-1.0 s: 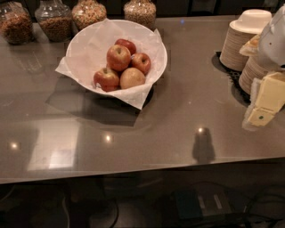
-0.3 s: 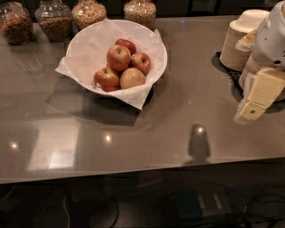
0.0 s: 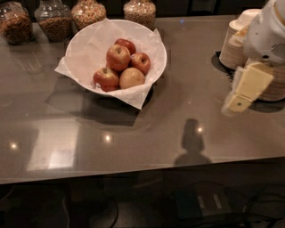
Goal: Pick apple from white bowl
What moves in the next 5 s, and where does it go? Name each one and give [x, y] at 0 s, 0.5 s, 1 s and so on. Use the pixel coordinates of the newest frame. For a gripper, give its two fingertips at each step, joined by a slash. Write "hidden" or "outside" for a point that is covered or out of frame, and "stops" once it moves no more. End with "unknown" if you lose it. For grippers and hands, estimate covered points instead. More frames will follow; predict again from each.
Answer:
robot gripper: [227, 112]/[230, 41] [191, 89]/[208, 26] [165, 75]/[187, 17] [146, 67]/[169, 13] [134, 66]/[153, 18] [122, 64]/[138, 22] [116, 64]/[130, 26] [113, 66]/[125, 30] [110, 67]/[120, 35] [109, 69]/[120, 37] [107, 72]/[119, 39]

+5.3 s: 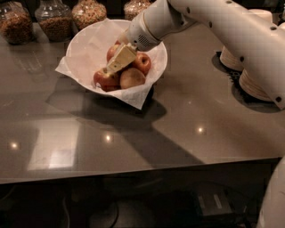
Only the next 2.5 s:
robot gripper: [106, 73]/[118, 40] [108, 73]/[118, 44] [108, 74]/[118, 46] [108, 74]/[119, 46] [111, 71]/[122, 44] [114, 69]/[124, 42]

